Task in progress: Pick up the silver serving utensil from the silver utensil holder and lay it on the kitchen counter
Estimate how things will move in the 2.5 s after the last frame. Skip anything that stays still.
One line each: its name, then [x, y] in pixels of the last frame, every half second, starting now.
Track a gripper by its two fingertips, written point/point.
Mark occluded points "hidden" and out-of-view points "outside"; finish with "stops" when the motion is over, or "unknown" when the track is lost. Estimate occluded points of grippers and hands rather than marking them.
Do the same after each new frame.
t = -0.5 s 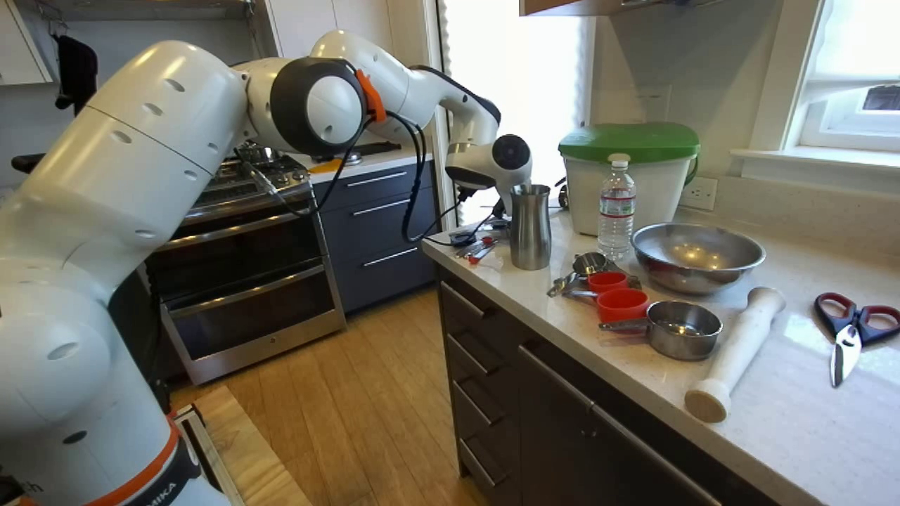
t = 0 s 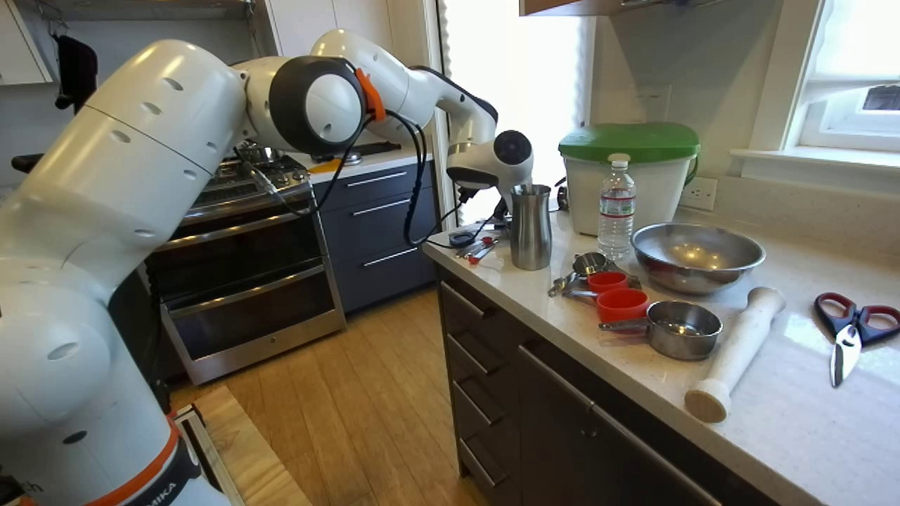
gripper: [505, 214]/[519, 187] [506, 206]/[519, 178] [490, 174]/[509, 149] [469, 142]/[496, 124] [451, 144]/[485, 134] [430, 146]/[466, 138]

